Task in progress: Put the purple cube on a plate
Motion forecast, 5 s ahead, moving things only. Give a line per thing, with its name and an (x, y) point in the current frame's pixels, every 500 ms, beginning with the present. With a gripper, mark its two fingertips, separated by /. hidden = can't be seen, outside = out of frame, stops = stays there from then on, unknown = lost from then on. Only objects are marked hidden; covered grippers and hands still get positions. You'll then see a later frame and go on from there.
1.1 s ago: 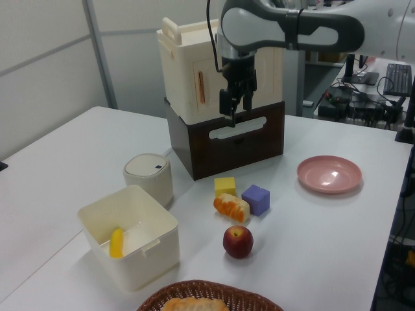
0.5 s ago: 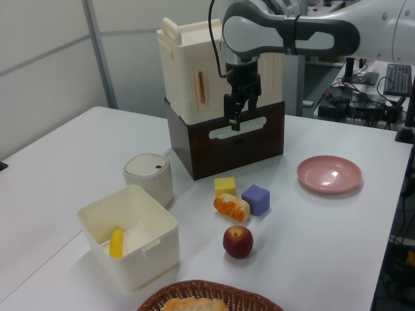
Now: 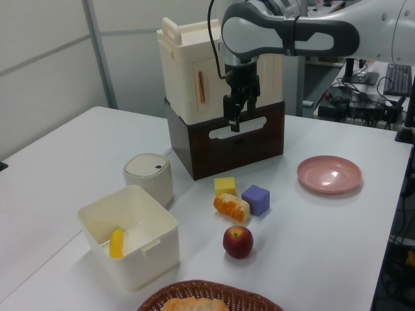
purple cube: (255, 200) (255, 200) (255, 200) (255, 200) (255, 200) (255, 200) (255, 200) (265, 186) (294, 166) (320, 161) (331, 167)
gripper: (251, 115)/(236, 130) (249, 118)/(234, 133) (251, 129)/(237, 145) (263, 148)/(249, 164) (271, 174)/(257, 189) (275, 190)/(261, 205) (268, 193)/(256, 208) (269, 186)/(261, 195) (303, 160)/(296, 169) (334, 151)/(327, 162) (327, 136)/(317, 152)

